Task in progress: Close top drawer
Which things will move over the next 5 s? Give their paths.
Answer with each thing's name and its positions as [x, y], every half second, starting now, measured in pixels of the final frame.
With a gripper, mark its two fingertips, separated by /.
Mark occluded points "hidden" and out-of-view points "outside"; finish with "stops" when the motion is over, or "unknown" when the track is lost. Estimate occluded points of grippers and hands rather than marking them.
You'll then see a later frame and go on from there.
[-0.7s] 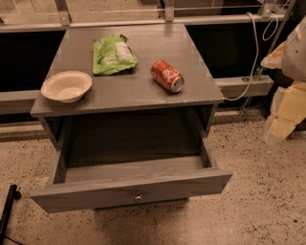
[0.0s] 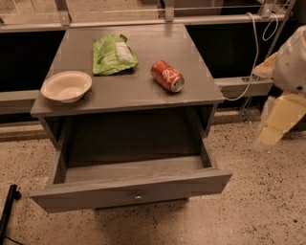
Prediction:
grey wooden drawer: [133, 158] [133, 158] [133, 158] [133, 158] [133, 158] [133, 158] [133, 155] [133, 151] [132, 147] [132, 147] [132, 142]
white gripper with yellow fingers: [253, 72]/[258, 148] [229, 93]/[235, 167] [204, 115]/[212, 185] [186, 137]/[194, 198] [182, 162]/[186, 199] [177, 187]/[179, 200] [173, 192]/[174, 197] [170, 188]/[170, 193] [166, 184]/[166, 188] [161, 183]/[160, 187] [154, 178]/[154, 182]

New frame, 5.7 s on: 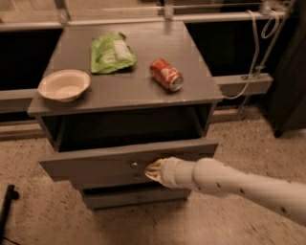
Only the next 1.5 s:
grey wooden drawer: [131, 134] [132, 129] [132, 126] [133, 123]
white gripper with yellow fingers: [145, 169]/[145, 173] [145, 165]/[144, 169] [140, 161]/[140, 165] [136, 158]/[136, 162]

